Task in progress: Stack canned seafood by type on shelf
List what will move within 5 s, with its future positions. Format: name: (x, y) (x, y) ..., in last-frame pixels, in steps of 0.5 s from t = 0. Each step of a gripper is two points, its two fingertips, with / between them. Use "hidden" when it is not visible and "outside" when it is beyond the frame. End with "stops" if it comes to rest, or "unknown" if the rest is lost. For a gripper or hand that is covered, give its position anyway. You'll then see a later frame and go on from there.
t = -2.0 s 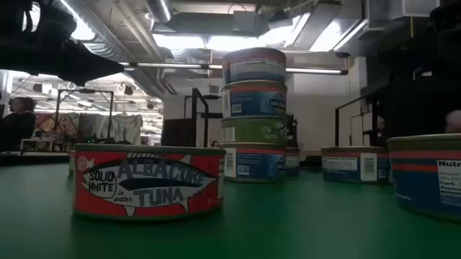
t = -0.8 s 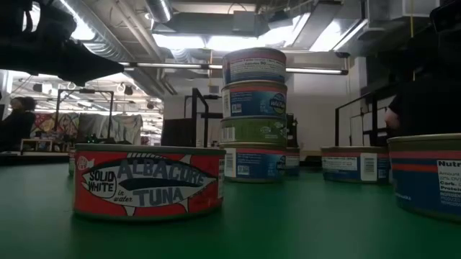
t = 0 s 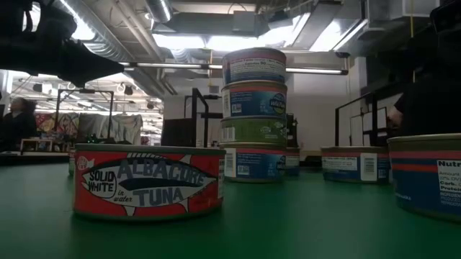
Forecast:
blue tuna can with pink stripe: (254, 67) (254, 67) (254, 67) (254, 67) (254, 67) (254, 67) (254, 67) (254, 67) (254, 68) (246, 72) (243, 73)
blue tuna can with red stripe: (254, 101) (254, 101) (254, 101) (254, 101) (254, 101) (254, 101) (254, 101) (254, 101) (254, 101) (246, 104) (245, 104)
robot's left gripper: (124, 69)/(124, 68) (124, 69)/(124, 68) (126, 46)/(125, 45) (152, 24)/(152, 23) outside outside (253, 26)/(249, 28) (249, 45)/(246, 51) (243, 58)/(239, 65) (241, 61)/(241, 62) (245, 56)/(245, 56)
robot's right gripper: (406, 47)/(377, 58) (406, 43)/(377, 61) (402, 44)/(375, 62) (406, 43)/(377, 61) (395, 33)/(371, 52) (389, 29)/(368, 44) (365, 32)/(348, 39) (333, 31)/(318, 34) (316, 39)/(301, 39) (306, 61)/(291, 54) (295, 63)/(282, 52)

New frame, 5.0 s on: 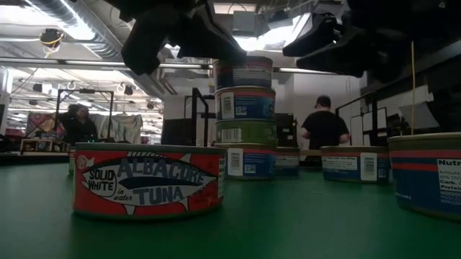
robot's left gripper: (245, 56)/(245, 56) (245, 55)/(245, 55) (252, 43)/(252, 43) (254, 44)/(254, 44) (256, 47)/(256, 47) (255, 62)/(255, 62) (248, 80)/(248, 81) (243, 97)/(244, 97) (242, 123)/(242, 123) (240, 125)/(240, 126) (242, 108)/(243, 114)
robot's right gripper: (295, 63)/(282, 52) (292, 58)/(281, 53) (294, 53)/(281, 42) (292, 57)/(280, 38) (286, 70)/(277, 49) stops

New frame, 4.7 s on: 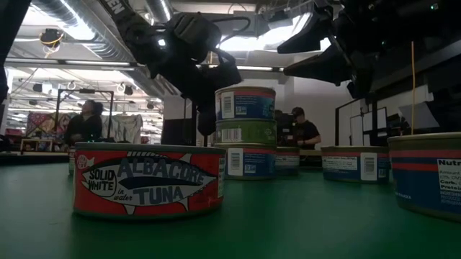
robot's left gripper: (240, 123)/(241, 128) (243, 88)/(245, 94) (253, 44)/(257, 43) (243, 38)/(243, 33) (246, 84)/(245, 89) (242, 93)/(238, 100) (243, 93)/(241, 95) (245, 91)/(245, 91) (254, 82)/(254, 82) (258, 77)/(258, 77) (261, 71)/(261, 71)
robot's right gripper: (283, 71)/(277, 51) (284, 71)/(277, 53) (287, 76)/(279, 59) (288, 75)/(278, 58) (294, 73)/(280, 56) (297, 72)/(281, 55) (299, 70)/(282, 55) (283, 92)/(269, 71) (279, 105)/(266, 81) (279, 107)/(267, 82) (278, 112)/(267, 87)

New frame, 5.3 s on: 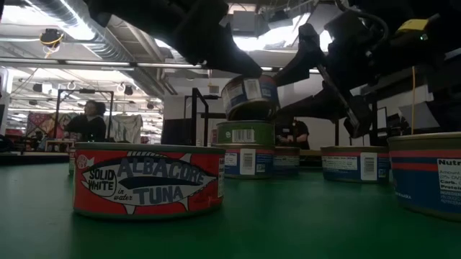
blue tuna can with red stripe: (251, 98) (254, 96) (256, 93) (258, 92) (260, 90) (262, 97) (265, 105) (268, 111) (266, 113) (265, 115) (266, 120)
robot's left gripper: (261, 71)/(261, 71) (263, 68)/(264, 68) (268, 59)/(269, 59) (268, 59)/(269, 59) (259, 41)/(264, 40) (248, 20)/(254, 17) (246, 28)/(251, 26) (246, 27)/(251, 25) (246, 28)/(251, 25) (246, 28)/(251, 25) (245, 33)/(250, 30)
robot's right gripper: (278, 112)/(266, 86) (277, 112)/(266, 86) (277, 110)/(266, 86) (276, 108)/(267, 88) (274, 107)/(269, 88) (270, 107)/(269, 91) (276, 116)/(275, 102) (277, 123)/(276, 110) (273, 119)/(272, 109) (269, 132)/(268, 122) (266, 140)/(264, 129)

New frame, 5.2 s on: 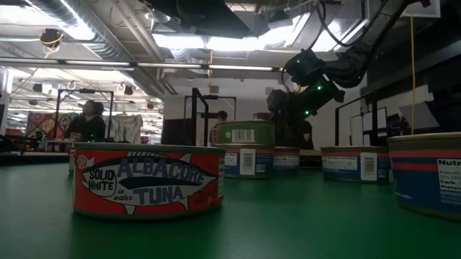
blue tuna can with red stripe: (266, 122) (266, 122) hidden hidden hidden hidden hidden hidden hidden hidden (257, 140)
robot's left gripper: (244, 35)/(249, 33) (244, 36)/(249, 34) (244, 36)/(249, 33) (244, 36)/(249, 33) (244, 38)/(248, 36) (249, 35)/(254, 30) (258, 54)/(260, 50) (252, 98)/(252, 101) (243, 116)/(242, 122) (241, 128)/(239, 136) (241, 129)/(241, 130)
robot's right gripper: (268, 140)/(266, 130) (268, 144)/(265, 128) (274, 148)/(268, 133) (274, 139)/(268, 126) (299, 134)/(290, 122) (302, 103)/(298, 95) (304, 83)/(291, 83) (320, 67)/(296, 69) (320, 94)/(288, 91) (291, 105)/(265, 98) (288, 115)/(263, 105)

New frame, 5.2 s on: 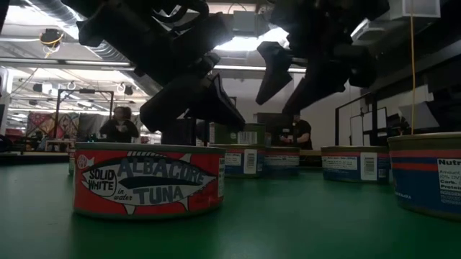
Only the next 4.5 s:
green seafood can: (237, 134) (236, 133) (239, 130) (241, 128) (242, 128) (243, 128) (244, 126) (245, 124) (255, 115) (277, 97)
robot's left gripper: (242, 129)/(242, 129) (245, 124)/(245, 124) (247, 120)/(247, 120) (254, 110)/(254, 110) (254, 110)/(254, 110) (254, 109)/(255, 109) (257, 105)/(257, 105) (257, 103)/(258, 103) (264, 72)/(269, 71) (251, 30)/(256, 25)
robot's right gripper: (283, 113)/(258, 103) (277, 115)/(256, 102) (278, 113)/(256, 98) (278, 117)/(258, 96) (277, 127)/(261, 105) (272, 133)/(257, 110) (261, 138)/(251, 112) (261, 133)/(255, 119) (267, 119)/(262, 107) (294, 102)/(289, 92)

